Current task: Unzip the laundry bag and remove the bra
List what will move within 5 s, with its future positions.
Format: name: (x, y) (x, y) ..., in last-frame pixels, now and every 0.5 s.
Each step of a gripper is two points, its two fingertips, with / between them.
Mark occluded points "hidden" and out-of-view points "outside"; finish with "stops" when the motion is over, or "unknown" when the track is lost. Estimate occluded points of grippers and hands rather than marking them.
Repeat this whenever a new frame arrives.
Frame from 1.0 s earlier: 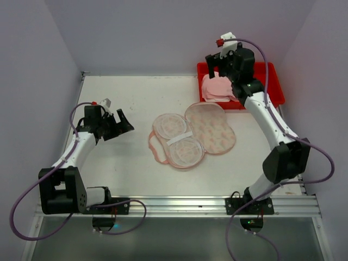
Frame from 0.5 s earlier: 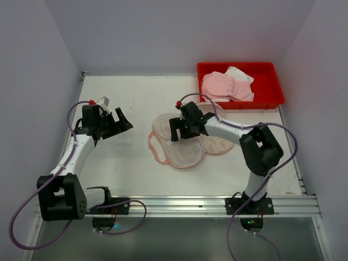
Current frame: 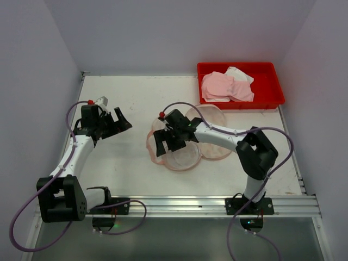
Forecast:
pink floral mesh laundry bag: (192, 138) (192, 138) (192, 138) (191, 138) (190, 137) (181, 141) (177, 142) (174, 143) stops
robot's left gripper: (116, 132)/(131, 126) (116, 132)/(131, 126) (116, 132)/(131, 126) (116, 132)/(131, 126) (116, 132)/(131, 126) (117, 132)/(132, 126) (118, 133)/(133, 127) (118, 133)/(133, 127) (111, 123)/(127, 118) (75, 110)/(98, 103) (55, 118)/(81, 110)
robot's right gripper: (158, 154)/(171, 150) (217, 118)/(232, 123) (218, 117)/(231, 121) (214, 114)/(223, 116) (219, 114)/(219, 114) (188, 117)/(188, 117) (161, 127)/(161, 127) (154, 138)/(156, 138) (165, 115)/(178, 113) (252, 109)/(274, 113) (282, 135)/(306, 137)

